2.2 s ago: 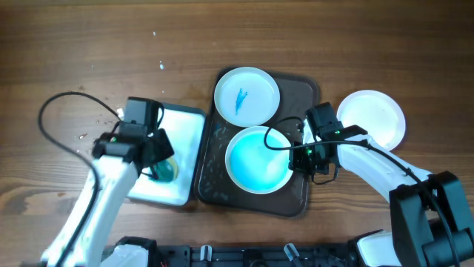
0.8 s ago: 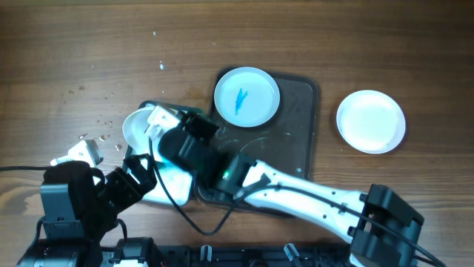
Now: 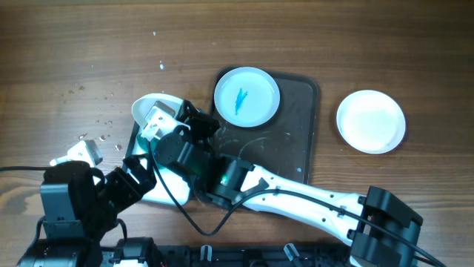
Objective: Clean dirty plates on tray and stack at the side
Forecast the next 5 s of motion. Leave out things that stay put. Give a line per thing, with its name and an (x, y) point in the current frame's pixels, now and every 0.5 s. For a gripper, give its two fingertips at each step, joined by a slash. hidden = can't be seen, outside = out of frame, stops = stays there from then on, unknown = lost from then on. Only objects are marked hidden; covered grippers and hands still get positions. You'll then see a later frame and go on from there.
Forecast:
white plate: (162, 120) (195, 130) (244, 145) (270, 155) (272, 158) (272, 158) (272, 158) (272, 158) (272, 158) (272, 163) (274, 181)
pale blue plate: (247, 96) (247, 96) (247, 96) (246, 96) (246, 96) (246, 96) (246, 96) (246, 96) (246, 96) (246, 100) (248, 112)
robot's left gripper: (114, 180)/(149, 158) (114, 180)/(149, 158) (115, 180)/(150, 157) (114, 178)/(149, 155) (140, 171)/(162, 156) (155, 170)/(179, 155) (161, 181)/(186, 171) (148, 191)/(185, 177) (156, 179)/(187, 168) (163, 175)/(196, 161) (162, 177)/(196, 161)
robot's right gripper: (186, 102)/(186, 102) (213, 105)/(214, 105) (318, 114)/(318, 115) (298, 151)/(307, 152) (300, 123)/(316, 122) (299, 136)/(316, 135) (300, 139)/(316, 138) (299, 140)/(317, 139) (299, 140)/(317, 140) (281, 100)/(296, 100) (278, 110)/(278, 110)

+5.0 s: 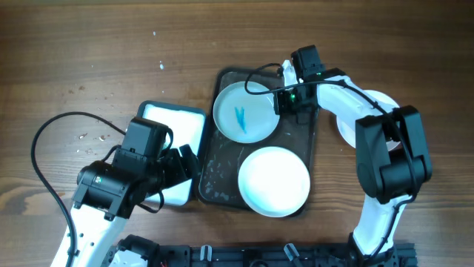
pale blue plate: (247, 112) (267, 110) (267, 109) (267, 110) (267, 111) (267, 112) (267, 112) (266, 113) (264, 115) (255, 117) (246, 120)
green and yellow sponge: hidden hidden (163, 159) (169, 162) (171, 159) (173, 160) (192, 129) (226, 113) (252, 122) (246, 125) (241, 128)
robot's left gripper: (163, 177)/(197, 162) (153, 177)/(182, 154) (156, 157)/(170, 149) (156, 150)/(174, 140) (164, 151)/(164, 151) (163, 153)/(172, 148) (170, 130)/(170, 130) (249, 103)/(249, 103) (236, 119)/(236, 119) (288, 118)/(288, 118) (248, 128)/(249, 128)
robot's right gripper: (277, 109)/(277, 109) (300, 109)/(300, 109) (298, 113)/(299, 113) (299, 114)/(299, 114) (300, 117)/(300, 117) (300, 117)/(300, 117) (299, 117)/(300, 117) (298, 117)/(299, 117) (294, 118)/(294, 118) (302, 119)/(302, 119) (297, 120)/(297, 120)

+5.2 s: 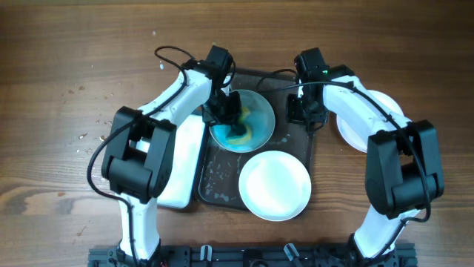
white plate: (275, 185) (275, 185) (275, 185) (275, 185) (275, 185) (275, 185) (275, 185) (274, 192) (274, 196) stops
pale blue plate: (242, 121) (242, 119) (243, 120) (244, 123) (246, 123) (248, 123) (251, 122) (251, 128) (216, 119) (186, 111) (184, 110)
green and yellow sponge: (238, 129) (240, 128) (228, 120) (246, 124) (229, 118) (194, 131) (173, 163) (168, 168) stops
robot's left gripper: (235, 122)/(235, 122) (240, 121)/(240, 121) (219, 116)/(219, 116) (259, 116)/(259, 116) (238, 126)/(238, 126) (156, 142)/(156, 142) (153, 160)/(158, 156) (139, 142)/(175, 127) (132, 151)/(169, 137) stops
robot's right gripper: (297, 120)/(297, 120) (273, 113)/(282, 113) (274, 120)/(274, 121) (274, 121)/(275, 121) (276, 122)/(276, 122) (278, 130)/(284, 130) (279, 120)/(292, 120) (280, 126)/(281, 126) (252, 100)/(253, 100) (212, 95)/(212, 95) (209, 101)/(210, 101)

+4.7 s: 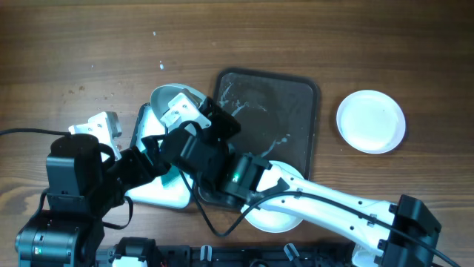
white plate: (273, 197) (273, 197) (273, 197) (273, 198) (274, 205) (273, 215) (273, 215) (273, 215) (271, 217) stops
pale blue plate: (182, 111) (185, 110) (224, 115) (274, 117) (261, 126) (284, 110) (324, 115) (364, 120) (372, 121) stops
robot's right gripper: (209, 100)/(209, 99) (210, 101)/(210, 101) (267, 87)/(267, 87) (341, 94)/(349, 96) (285, 127)/(300, 129) (326, 115)/(326, 115) (383, 139)/(393, 147) (329, 141)/(346, 146) (287, 181)/(289, 181) (280, 176)/(293, 174) (279, 187)/(287, 186)

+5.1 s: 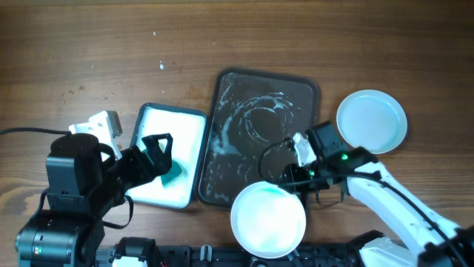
white plate: (268, 220) (259, 218) (239, 214) (233, 199) (258, 158) (361, 101) (372, 122) stops
robot's right gripper: (279, 185)/(288, 184) (274, 186)/(285, 182) (281, 180)/(281, 180) (250, 196)/(262, 188) (296, 146)/(296, 146) (398, 124)/(398, 125) (326, 128)/(341, 132) (299, 169)/(317, 176) (314, 155)/(348, 141) (316, 147)/(350, 135) (316, 147)/(350, 135)

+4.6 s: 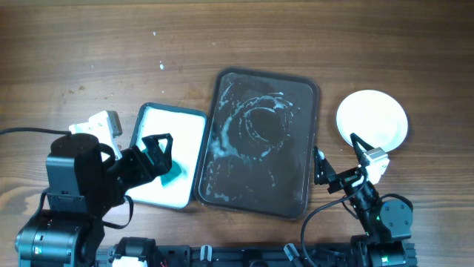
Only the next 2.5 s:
robot's left gripper: (132, 151)/(169, 138) (118, 147)/(155, 133) (146, 145)/(183, 156) (164, 145)/(196, 160) stops

